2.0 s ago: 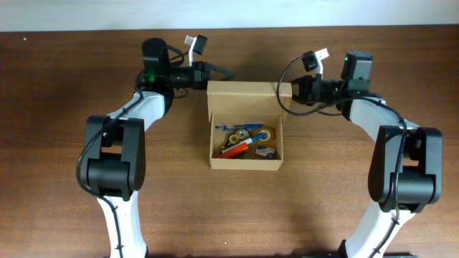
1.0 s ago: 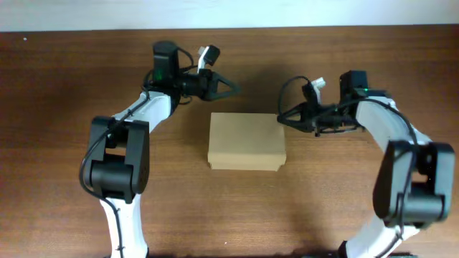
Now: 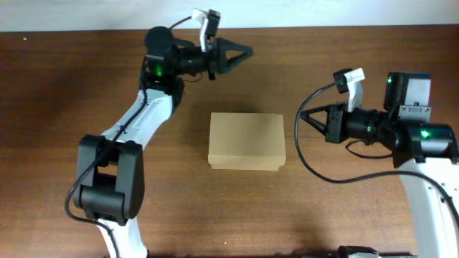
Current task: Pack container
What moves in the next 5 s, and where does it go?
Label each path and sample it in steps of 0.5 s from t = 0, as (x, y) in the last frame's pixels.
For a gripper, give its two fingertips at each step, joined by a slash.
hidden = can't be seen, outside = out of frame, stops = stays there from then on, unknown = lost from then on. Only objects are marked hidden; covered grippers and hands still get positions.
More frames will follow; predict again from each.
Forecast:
robot's left gripper: (250, 51)/(250, 51) (219, 70)/(219, 70) (217, 81)/(217, 81) (219, 118)/(219, 118) (225, 144)/(225, 144) (225, 152)/(225, 152) (224, 153)/(224, 153) (207, 155)/(207, 155) (192, 193)/(192, 193) (183, 198)/(197, 211) (176, 193)/(205, 217)
robot's right gripper: (302, 115)/(302, 115) (304, 117)/(304, 117) (306, 125)/(306, 125) (303, 136)/(303, 136) (286, 143)/(286, 143) (277, 152)/(277, 152) (275, 154)/(275, 154) (287, 142)/(287, 142) (310, 193)/(310, 193) (305, 225)/(326, 213) (301, 230)/(331, 214)

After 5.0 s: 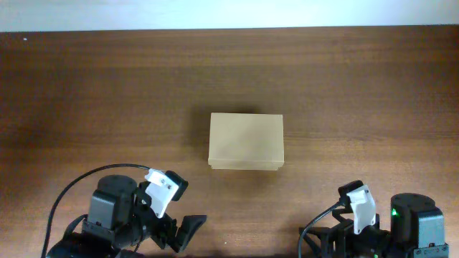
robot's left gripper: (176, 193)/(205, 217) (175, 193)/(204, 217) (155, 171)/(191, 192) (149, 184)/(184, 197) (156, 186)/(188, 198) stops
robot's right gripper: (301, 230)/(331, 214) (301, 230)/(331, 214) (301, 230)/(331, 214) (301, 230)/(331, 214) (301, 230)/(331, 214) (301, 230)/(331, 214) (301, 230)/(331, 214) (296, 228)/(325, 204) (278, 225)/(301, 198) (274, 224)/(296, 199) (274, 224)/(296, 199)

